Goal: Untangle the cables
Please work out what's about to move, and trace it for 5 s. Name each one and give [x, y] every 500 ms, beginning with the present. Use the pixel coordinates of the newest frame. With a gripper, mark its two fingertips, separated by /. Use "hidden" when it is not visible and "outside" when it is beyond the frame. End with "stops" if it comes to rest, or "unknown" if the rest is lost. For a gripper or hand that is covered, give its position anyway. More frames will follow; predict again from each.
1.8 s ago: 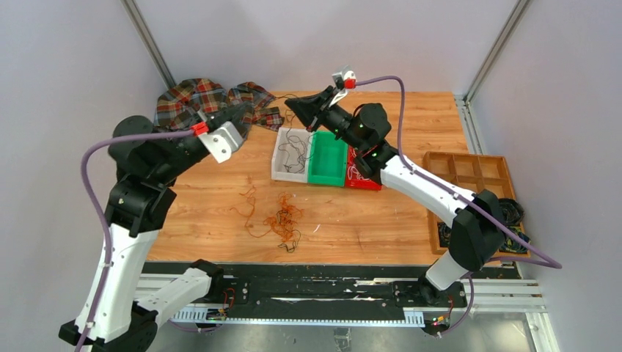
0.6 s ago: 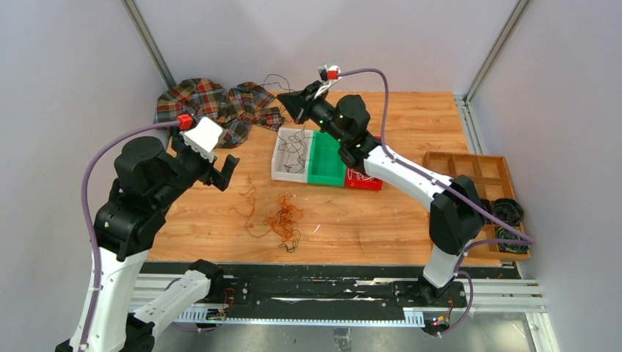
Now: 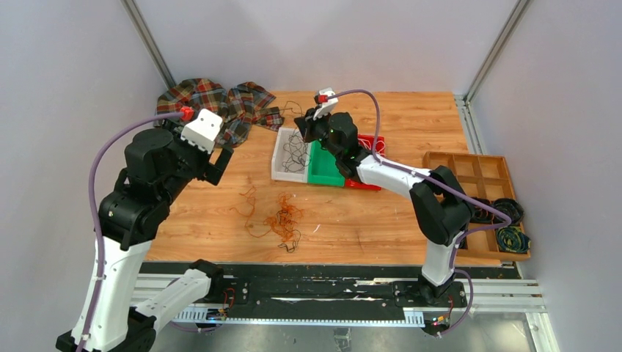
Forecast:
black cable: [294, 136] [294, 147] [292, 153] [292, 152] [291, 154] stops
robot's left gripper: [188, 135]/[223, 154] [187, 134]/[222, 154] [194, 135]/[227, 157] [196, 147]/[229, 161] [208, 150]/[239, 167] [213, 153]/[241, 171] [235, 171]/[259, 187] [243, 160]/[266, 175] [236, 159]/[259, 176] [232, 153]/[256, 172] [231, 154]/[254, 174]
robot's right gripper: [295, 119]/[295, 119] [300, 126]/[301, 126] [297, 125]/[297, 124] [284, 115]/[284, 115] [305, 136]/[306, 135] [303, 129]/[304, 129] [305, 145]/[305, 145] [302, 147]/[303, 147] [300, 152]/[303, 152] [293, 144]/[309, 140] [317, 158]/[330, 155]

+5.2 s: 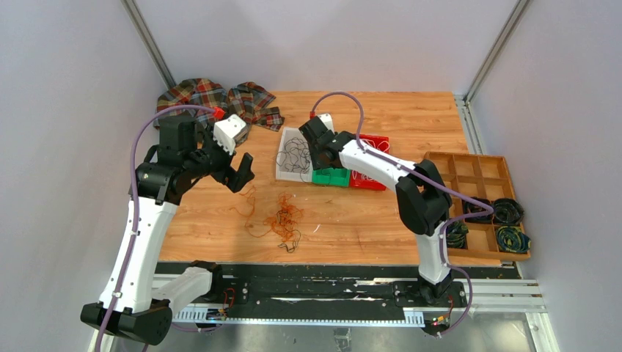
robot's left gripper: [231, 154]/[254, 175] [230, 154]/[253, 175] [229, 155]/[252, 177] [229, 153]/[251, 175] [229, 153]/[252, 175] [228, 152]/[251, 174] [227, 149]/[250, 171] [226, 148]/[249, 169] [223, 147]/[246, 167] stops
robot's right gripper: [321, 164]/[334, 161] [332, 171]/[336, 170] [334, 156]/[335, 156] [323, 153]/[338, 152] [329, 164]/[341, 163] [333, 163]/[334, 163] [336, 155]/[337, 155] [310, 135]/[311, 135] [287, 151]/[288, 151] [287, 151]/[295, 150] [294, 133]/[301, 131]

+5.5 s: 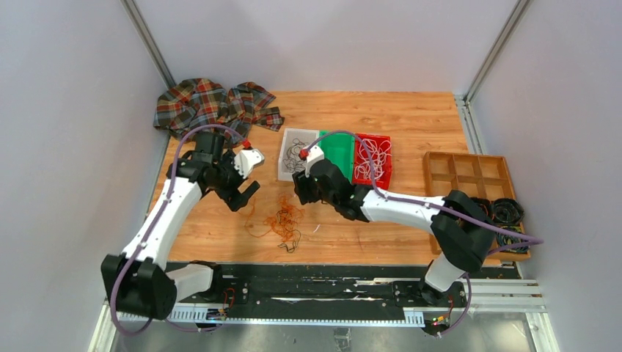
orange cable: [260, 210] [260, 210] [271, 205] [264, 176] [257, 170] [249, 163] [238, 152] [228, 151] [232, 154] stops
orange cable: [284, 220] [284, 220] [284, 220] [278, 207] [270, 212] [264, 216] [267, 218] [269, 225] stops
black cable: [290, 239] [290, 239] [290, 239] [293, 228] [290, 225] [286, 224] [284, 224] [300, 231] stops
robot's left gripper: [229, 182]/[246, 203] [237, 189]/[248, 203] [248, 194]/[249, 194] [242, 149]/[242, 150] [240, 142]/[240, 142] [232, 131]/[232, 132] [215, 109]/[215, 110] [211, 111]/[211, 111] [216, 117]/[217, 117] stops
robot's right gripper: [296, 189]/[309, 181] [297, 191]/[308, 185] [300, 187]/[303, 186] [281, 185]/[293, 176] [251, 182]/[262, 169] [252, 189]/[259, 181] [271, 206]/[277, 201] [275, 198]/[288, 188] [254, 187]/[263, 171] [253, 187]/[255, 184] [255, 192]/[261, 181]

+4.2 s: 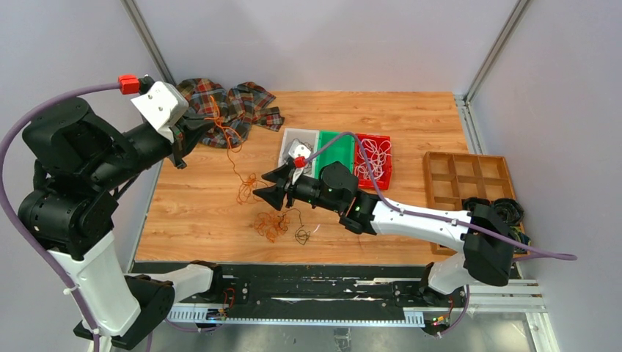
orange cable: [233, 156] [234, 157] [234, 158] [235, 159] [239, 161] [261, 158] [284, 154] [268, 186] [262, 201] [258, 199] [251, 184]
robot's left gripper: [216, 118]/[216, 119] [216, 118]/[216, 118] [216, 118]/[216, 118] [216, 118]/[216, 119] [218, 121]/[218, 122] [218, 172]/[218, 172] [200, 181]/[201, 183] [233, 165]/[251, 193] [247, 172]/[252, 184] [247, 173]/[247, 173] [240, 157]/[240, 158]
robot's right gripper: [253, 191]/[260, 178] [254, 186]/[254, 185] [257, 193]/[263, 182] [261, 199]/[266, 185] [255, 190]/[256, 189] [286, 142]/[287, 141] [297, 137]/[297, 137] [259, 166]/[259, 165] [251, 177]/[251, 176] [251, 177]/[252, 174] [237, 169]/[245, 156]

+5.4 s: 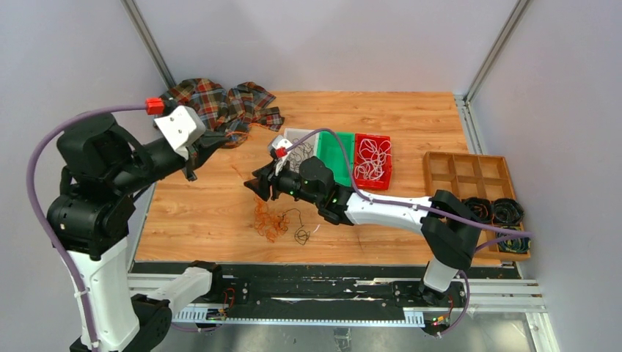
orange cable: [244, 163] [223, 128] [241, 157] [247, 165] [284, 157] [335, 159] [335, 165] stops
robot's left gripper: [229, 136]/[229, 136] [207, 111]/[207, 111] [228, 140]/[228, 140] [237, 155]/[237, 155] [229, 148]/[250, 177] [232, 170]/[250, 195] [233, 178]/[249, 203] [252, 190]/[266, 205] [264, 208]/[267, 210] [260, 184]/[260, 184] [256, 176]/[256, 176]
robot's right gripper: [244, 182]/[251, 174] [258, 191]/[266, 182] [265, 165]/[277, 146] [233, 175]/[236, 164] [282, 150]/[282, 149] [328, 146]/[329, 146] [331, 145]/[343, 141] [324, 162]/[337, 156] [324, 163]/[327, 161] [300, 177]/[310, 168] [268, 196]/[276, 182]

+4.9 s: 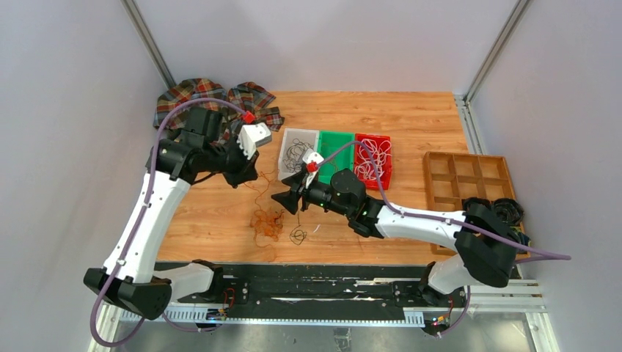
orange cable: [265, 216] [265, 213] [265, 209] [265, 212] [266, 216] [267, 218] [266, 217] [265, 211] [258, 200] stops
robot's left gripper: [257, 177]/[258, 177] [252, 171]/[252, 171] [245, 169]/[245, 169] [235, 167]/[243, 185] [248, 164]/[259, 197] [259, 183]/[261, 191] [256, 184]/[256, 184] [251, 167]/[251, 167] [233, 140]/[233, 140] [218, 115]/[218, 115] [211, 108]/[211, 108]
robot's right gripper: [271, 196]/[280, 182] [254, 190]/[262, 177] [268, 176]/[268, 175] [288, 158]/[289, 157] [262, 173]/[263, 173] [253, 192]/[253, 191] [252, 192]/[253, 189] [247, 194]/[248, 191] [259, 195]/[259, 194] [270, 210]/[274, 205] [276, 201]/[279, 198]

